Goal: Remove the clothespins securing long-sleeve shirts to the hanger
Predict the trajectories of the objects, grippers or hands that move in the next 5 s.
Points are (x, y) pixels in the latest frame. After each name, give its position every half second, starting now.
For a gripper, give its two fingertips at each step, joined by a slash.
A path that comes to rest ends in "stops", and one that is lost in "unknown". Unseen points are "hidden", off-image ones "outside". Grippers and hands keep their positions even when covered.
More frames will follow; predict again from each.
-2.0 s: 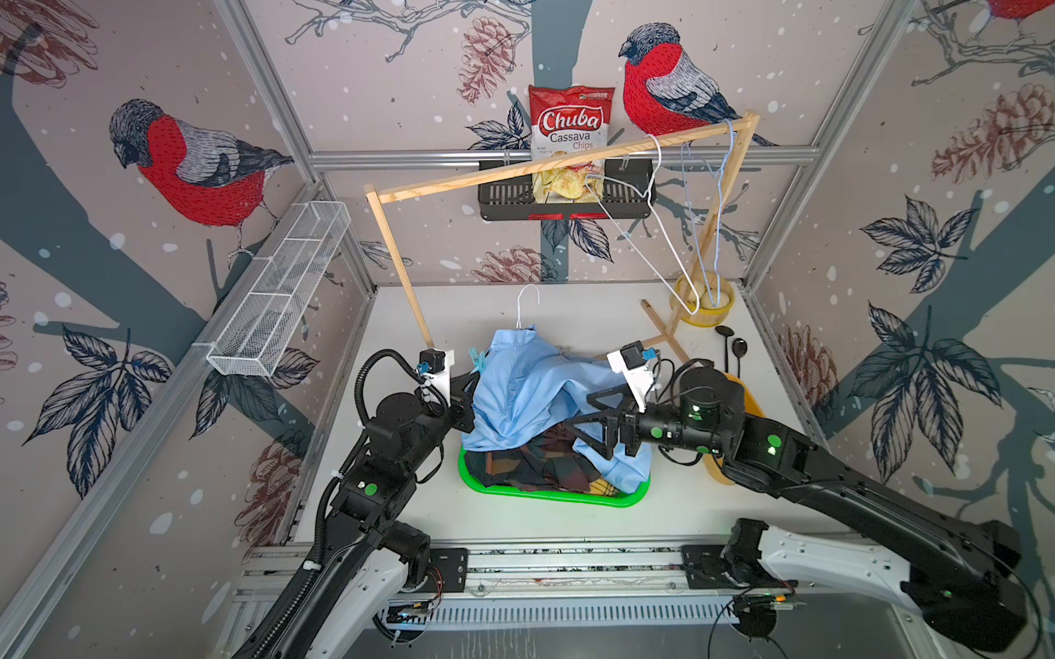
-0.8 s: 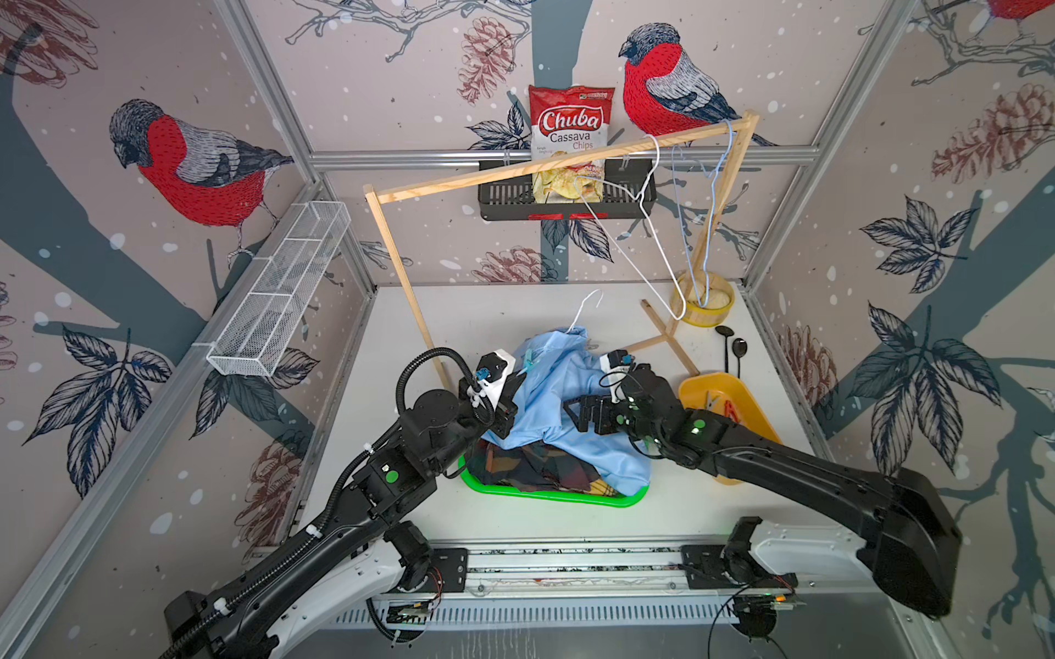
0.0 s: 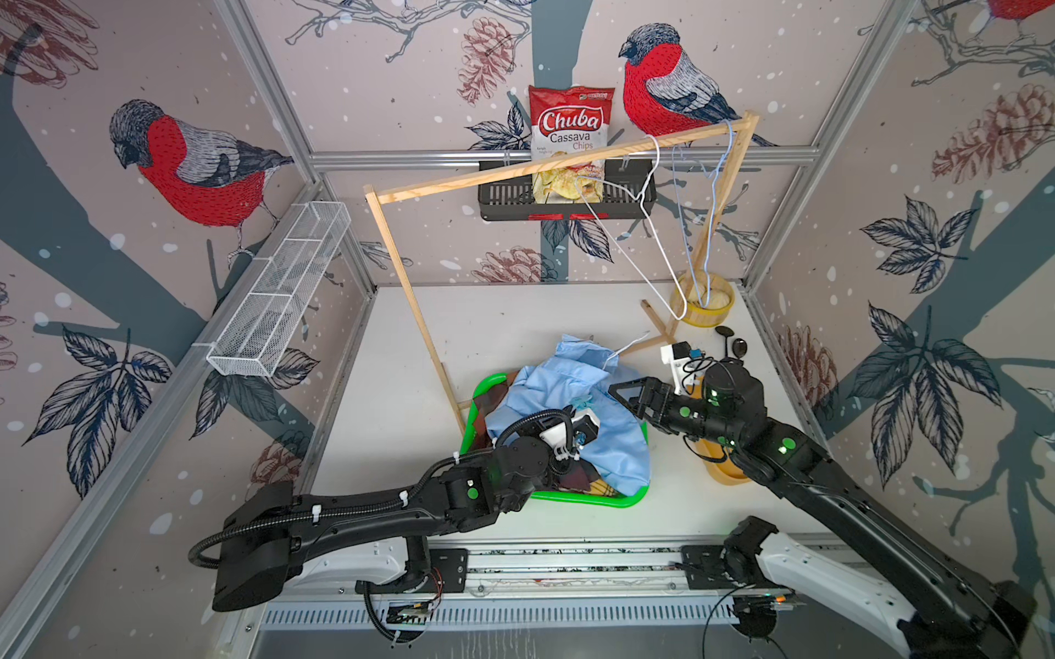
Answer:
white wire shirt hanger: (592, 366) (595, 366) (597, 366) (597, 366) (597, 366) (597, 366) (597, 365) (597, 365) (595, 362) (573, 356) (579, 368)
teal clothespin: (580, 405) (585, 409) (588, 410) (587, 408) (587, 407) (588, 407) (589, 407) (591, 407) (602, 402) (687, 407) hidden
grey clothespin: (588, 339) (588, 336) (587, 333) (587, 332) (587, 331) (587, 330) (587, 329) (587, 328) (585, 328) (582, 318) (594, 325)
robot's left gripper: (570, 406)/(571, 408) (575, 410)/(576, 411) (577, 411)/(578, 412) (577, 410)/(578, 411) (577, 409)/(578, 410) (578, 410)/(579, 411) (578, 410)/(579, 411) (579, 410)/(580, 411) (576, 407)/(577, 408) (552, 392)/(553, 393) (550, 412)/(551, 414)
robot's right gripper: (610, 389)/(628, 400) (585, 395)/(598, 408) (584, 396)/(595, 407) (584, 399)/(594, 410) (586, 405)/(594, 414) (589, 397)/(596, 406) (592, 404)/(596, 409) (593, 407)/(596, 410) (610, 400)/(612, 403) (701, 392)/(703, 397) (708, 398)/(726, 428)

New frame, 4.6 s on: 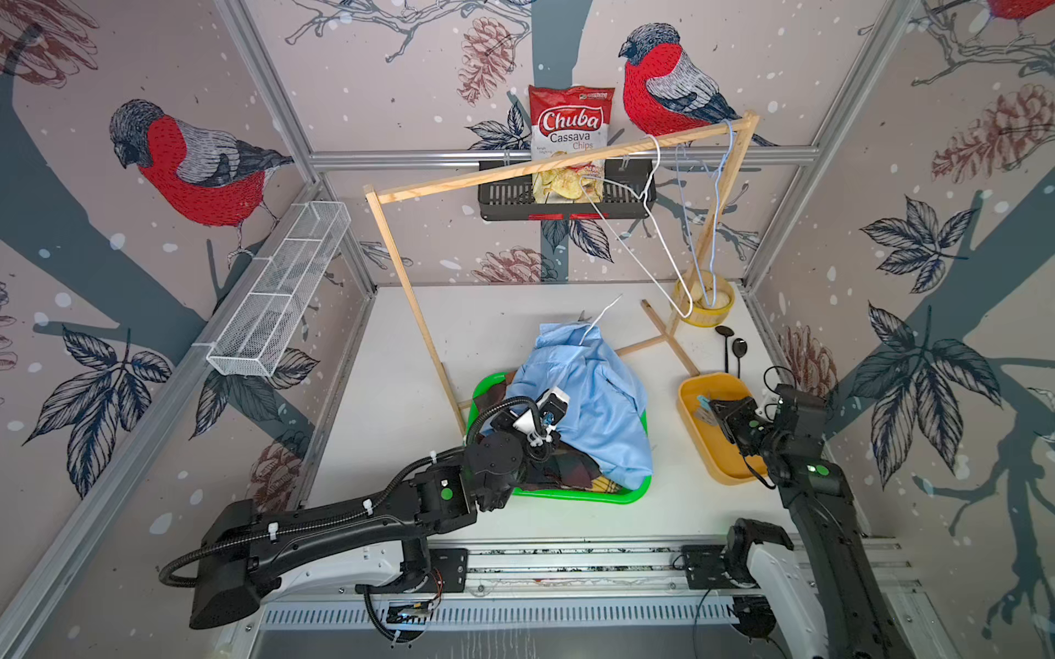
light blue shirt: (585, 397) (583, 404) (581, 411) stops
white wire shirt hanger: (569, 354) (582, 372) (595, 390) (604, 396) (604, 403) (599, 421) (588, 422) stops
teal clothespin: (704, 409) hidden hidden hidden hidden (715, 433) stops
grey clothespin: (582, 316) (597, 327) (612, 337) (614, 345) (617, 349) (627, 357) (638, 359) stops
robot's left gripper: (548, 391)/(549, 392) (552, 418)/(554, 419) (546, 425)/(567, 454) (569, 405)/(594, 445) (566, 413)/(590, 457) (559, 444)/(578, 494) (547, 444)/(552, 452) stops
robot's right gripper: (710, 402)/(713, 407) (698, 385)/(720, 412) (661, 363)/(689, 383) (659, 364)/(686, 384) (653, 366)/(680, 386) (638, 366)/(666, 383) (642, 357)/(667, 376) (634, 354)/(650, 373) (633, 354)/(640, 366) (636, 358)/(640, 365) (641, 358)/(643, 362)

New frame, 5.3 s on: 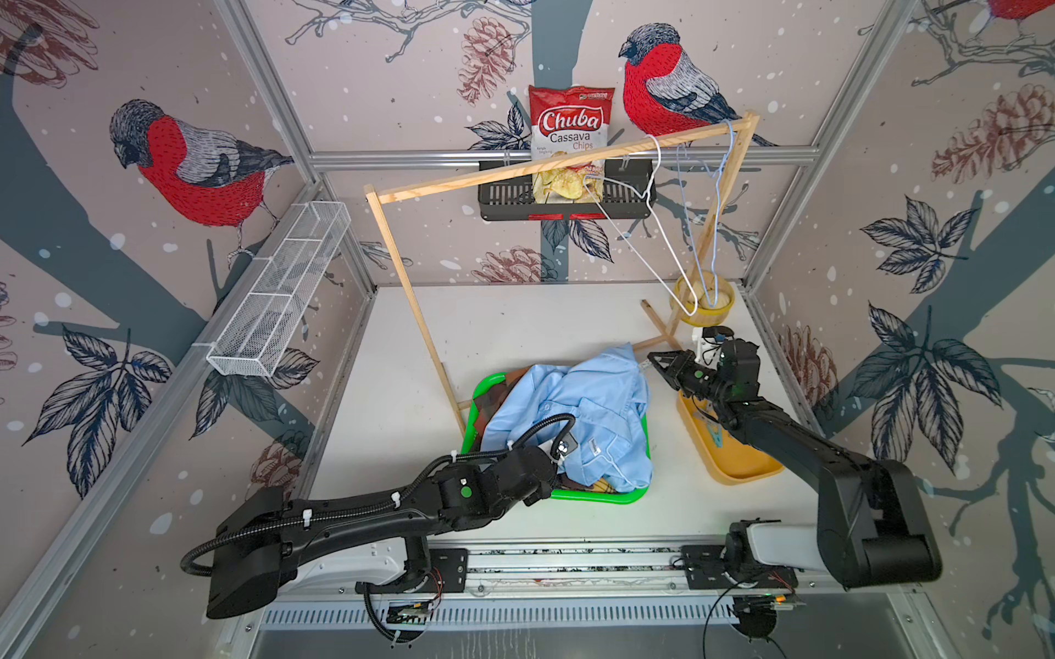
white wire shirt hanger: (585, 422) (586, 422) (588, 425) (591, 428) (590, 430) (592, 429) (595, 428) (596, 428) (598, 427) stops
grey clothespin: (651, 358) (694, 369) (710, 405) hidden (705, 409) hidden hidden hidden hidden hidden hidden
robot's left gripper: (548, 452)/(549, 454) (548, 447)/(554, 457) (546, 434)/(569, 471) (546, 438)/(571, 484) (544, 440)/(570, 485) (544, 442)/(568, 491) (468, 394)/(491, 394) (450, 414)/(457, 410) (452, 417)/(455, 414) (462, 414)/(465, 412) (464, 402)/(466, 400)
robot's right gripper: (649, 355)/(651, 359) (707, 367)/(710, 372) (720, 398)/(735, 421) (637, 375)/(670, 387) (568, 409)/(605, 407) (564, 397)/(592, 399) (563, 395)/(589, 397) (561, 395)/(587, 397) (568, 396)/(593, 398) (576, 395)/(600, 399) (578, 397)/(603, 400)

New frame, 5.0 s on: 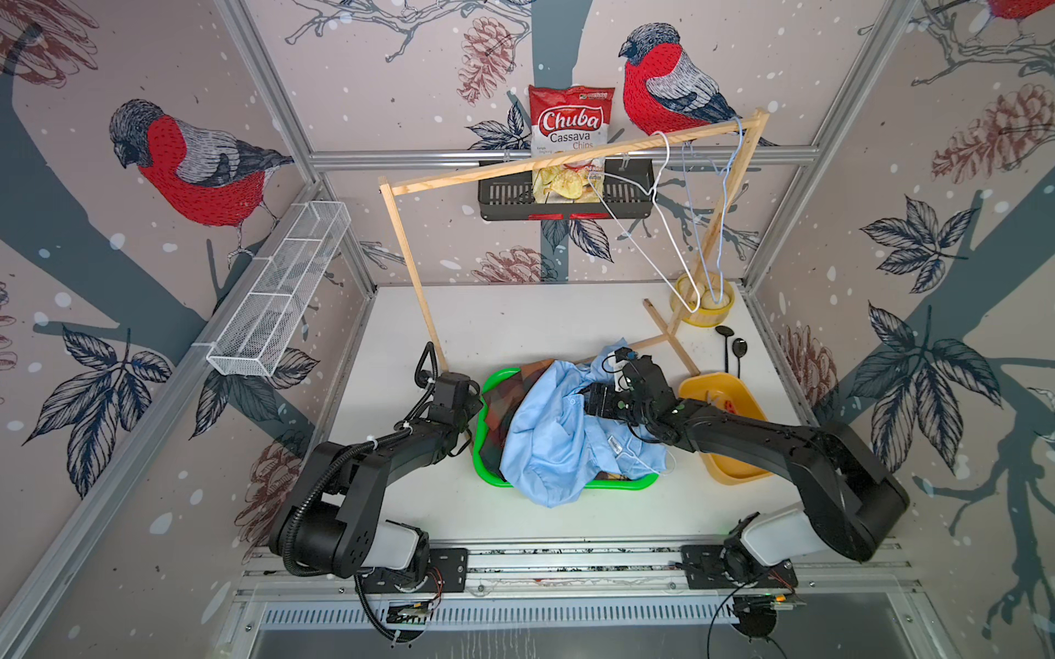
light blue shirt: (574, 430) (574, 430) (577, 431) (584, 435) (587, 432) (588, 430) (589, 429) (590, 425) (592, 420) (598, 411) (600, 409)
wooden clothes rack: (572, 267) (575, 260) (579, 250) (569, 245) stops
robot's left gripper: (464, 402)/(466, 400) (464, 391)/(467, 389) (464, 380)/(466, 378) (462, 364)/(464, 362) (459, 347)/(474, 336) (504, 348)/(531, 346) (577, 449)/(597, 484) (580, 472)/(592, 505) (584, 465)/(585, 466) (560, 414)/(562, 415) (555, 391)/(556, 392)
robot's right gripper: (578, 397)/(603, 400) (577, 397)/(602, 401) (580, 399)/(609, 404) (585, 398)/(616, 403) (591, 380)/(624, 385) (645, 371)/(676, 384) (652, 379)/(681, 393) (651, 381)/(679, 396) (652, 381)/(680, 396) (653, 376)/(682, 389) (623, 398)/(655, 401)

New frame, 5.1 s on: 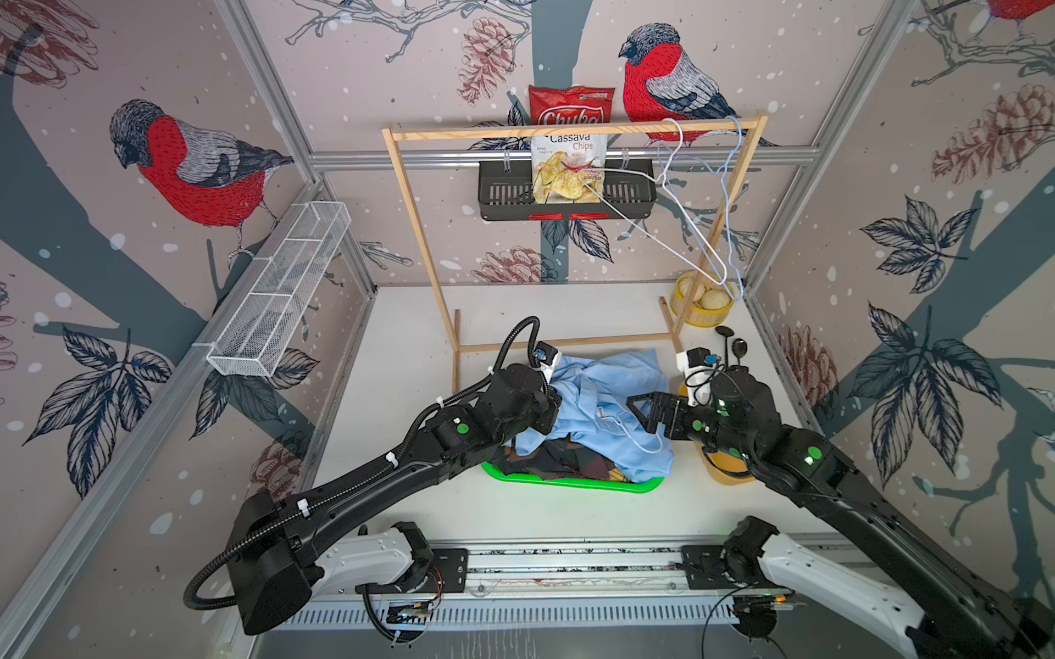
white wire shirt hanger: (607, 407) (604, 404) (603, 404) (603, 404) (603, 404) (604, 404) (607, 405) (611, 401) (616, 396) (620, 391) (623, 388)
robot's left gripper: (554, 388)/(556, 389) (556, 387)/(558, 388) (556, 386)/(557, 387) (556, 391)/(557, 392) (558, 391)/(559, 392) (557, 391)/(558, 392) (557, 399)/(558, 400) (565, 414)/(566, 415) (559, 427)/(560, 428) (551, 430)/(581, 453) (531, 428)/(569, 457)
robot's right gripper: (628, 401)/(659, 405) (638, 439)/(661, 451) (622, 445)/(634, 458) (636, 427)/(641, 437) (624, 440)/(632, 454) (629, 439)/(634, 453) (645, 431)/(646, 441) (653, 426)/(654, 432) (663, 416)/(663, 417) (664, 385)/(664, 387) (664, 372)/(664, 373)

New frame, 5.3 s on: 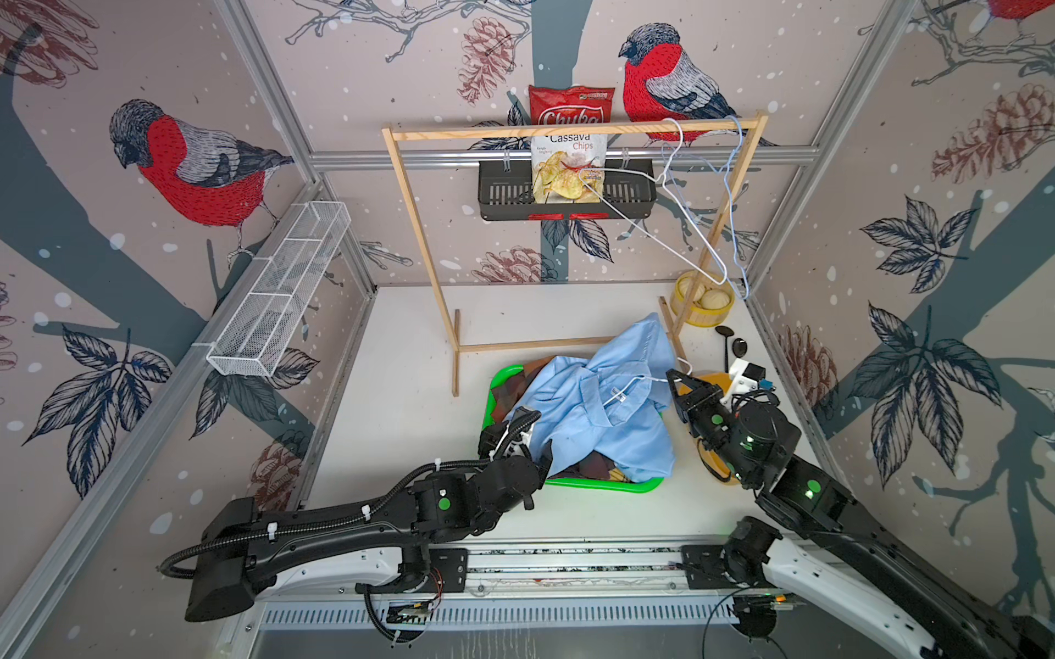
white wire shirt hanger: (625, 386) (634, 378) (651, 369) (654, 365) (643, 367) stops
robot's left gripper: (510, 423)/(549, 442) (521, 428)/(523, 429) (501, 427)/(502, 427) (498, 419)/(499, 419) (524, 412)/(553, 425) (522, 416)/(549, 424) (542, 413)/(570, 425) (553, 437)/(574, 459) (580, 405)/(598, 425) (596, 400)/(605, 410) (597, 397)/(598, 398)
robot's right gripper: (669, 371)/(670, 372) (684, 364)/(684, 365) (699, 356)/(700, 357) (713, 348)/(714, 349) (694, 346)/(694, 348) (698, 342)/(699, 344) (694, 346)/(694, 347) (687, 346)/(688, 348) (689, 347)/(689, 348) (691, 350)/(691, 352) (677, 343)/(686, 362)

